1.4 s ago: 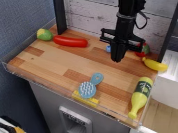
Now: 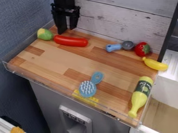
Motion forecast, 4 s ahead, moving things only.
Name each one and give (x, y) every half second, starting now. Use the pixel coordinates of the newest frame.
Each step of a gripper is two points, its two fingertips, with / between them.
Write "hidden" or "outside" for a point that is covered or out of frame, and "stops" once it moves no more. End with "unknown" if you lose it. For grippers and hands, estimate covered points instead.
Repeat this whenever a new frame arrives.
black robot gripper: (58, 27)/(72, 29) (58, 30)/(72, 31) (57, 32)/(72, 34) (57, 32)/(72, 34) (57, 31)/(72, 33) stops

